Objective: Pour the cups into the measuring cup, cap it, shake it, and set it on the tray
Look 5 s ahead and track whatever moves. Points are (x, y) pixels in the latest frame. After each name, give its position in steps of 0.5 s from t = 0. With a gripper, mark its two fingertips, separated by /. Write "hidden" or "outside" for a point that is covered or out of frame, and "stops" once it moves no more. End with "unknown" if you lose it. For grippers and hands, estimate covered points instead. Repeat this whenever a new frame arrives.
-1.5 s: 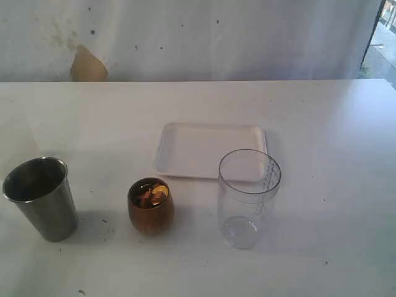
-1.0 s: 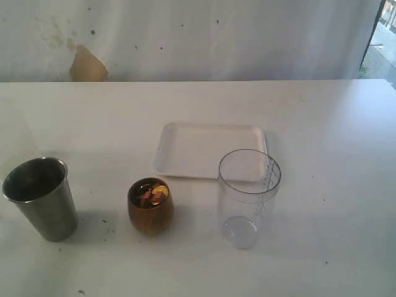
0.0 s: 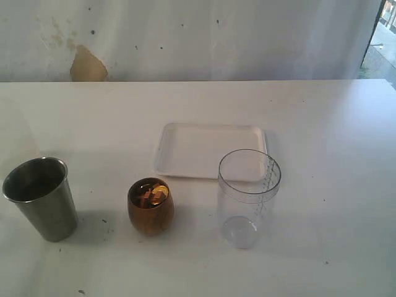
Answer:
brown wooden cup: (150, 206) (150, 206) (150, 206) (150, 206) (150, 206) (150, 206) (150, 206) (149, 206) (145, 208) (135, 203) (135, 202)
clear measuring cup: (246, 197) (246, 197) (246, 197) (246, 197) (246, 197) (247, 196) (250, 193) (250, 189) (245, 191) stops
brown and yellow food pieces: (152, 196) (152, 196) (152, 196) (152, 196) (152, 196) (152, 196) (152, 196) (150, 196) (146, 197) (135, 191) (134, 190)
robot's right gripper: outside outside outside (204, 122)/(254, 52) (99, 257)/(150, 173) (108, 274)/(155, 216) (119, 253)/(167, 205) (123, 236)/(172, 195) (109, 253)/(157, 204) (102, 246)/(150, 201) (105, 249)/(151, 200)

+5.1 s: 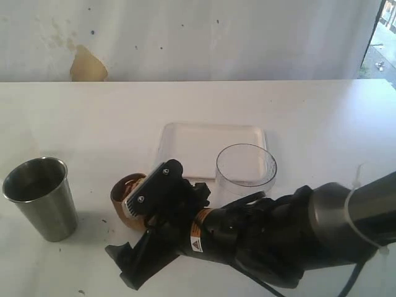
brown wooden cup: (135, 202) (139, 203) (143, 204) (145, 204) (145, 204) (145, 204) (145, 204) (145, 204) (145, 204) (143, 203) (136, 191)
clear measuring cup: (244, 191) (248, 190) (252, 188) (254, 188) (250, 188) (246, 189) stops
brown and yellow food pieces: (134, 190) (139, 192) (143, 193) (146, 194) hidden hidden hidden hidden hidden hidden hidden
robot's right gripper: (108, 251)/(153, 202) (114, 239)/(160, 191) (119, 244)/(163, 194) (126, 239)/(171, 194) (120, 234)/(164, 192) (112, 224)/(157, 182) (109, 224)/(153, 182) (111, 228)/(153, 186) (104, 223)/(146, 182) (103, 221)/(146, 180) (109, 216)/(141, 186)

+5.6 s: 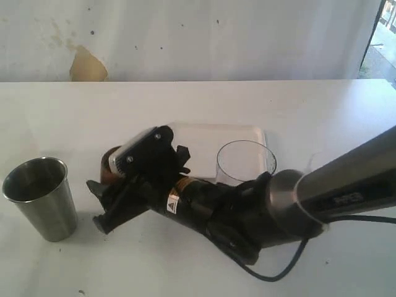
brown wooden cup: (124, 174) (202, 110) (279, 46) (293, 54) (291, 80) (285, 91) (279, 96) (275, 98) (272, 97) (268, 96) (265, 102)
brown and yellow food pieces: hidden hidden (298, 22) hidden hidden hidden (273, 93) (273, 95) (270, 96) (265, 96) (262, 102)
robot's right gripper: (91, 187)/(128, 158) (86, 88)/(135, 57) (236, 54)/(282, 30) (278, 76)/(322, 47) (266, 101)/(296, 59) (260, 117)/(282, 72) (260, 118)/(271, 69) (261, 118)/(262, 69) (258, 113)/(255, 64) (257, 109)/(251, 62) (251, 122)/(247, 75)

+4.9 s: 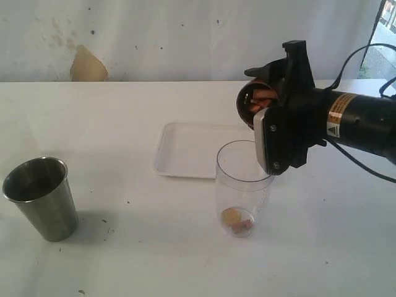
brown wooden cup: (265, 102) (263, 103) (262, 104) (260, 103) (256, 105) (255, 105) (254, 104) (254, 103) (254, 100) (250, 95) (255, 101)
brown and yellow food pieces: (262, 101) (261, 103) (259, 105) (257, 107) (252, 111) (250, 118) (249, 123) (246, 150) (239, 213) stops
robot's right gripper: (252, 118)/(248, 70) (251, 123)/(246, 77) (250, 122)/(245, 76) (252, 120)/(241, 76) (249, 118)/(235, 76) (248, 119)/(228, 84) (251, 116)/(225, 88) (251, 113)/(222, 91) (250, 109)/(221, 88) (246, 101)/(214, 87) (252, 110)/(222, 89)

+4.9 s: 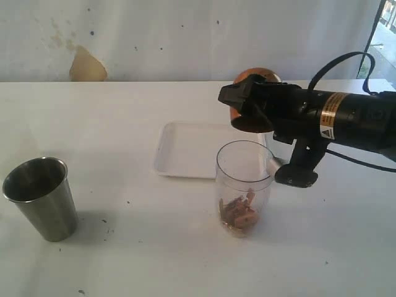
brown wooden cup: (256, 100) (254, 103) (252, 103) (251, 59) (351, 60) (312, 109) (292, 136) (290, 142) stops
robot's right gripper: (253, 107)/(221, 93) (241, 123)/(235, 76) (237, 123)/(236, 75) (218, 79)/(242, 27) (318, 52)/(364, 50) (277, 111)/(308, 101) (265, 141)/(291, 128) (267, 140)/(304, 125) (266, 119)/(305, 101) (294, 38)/(311, 33) outside

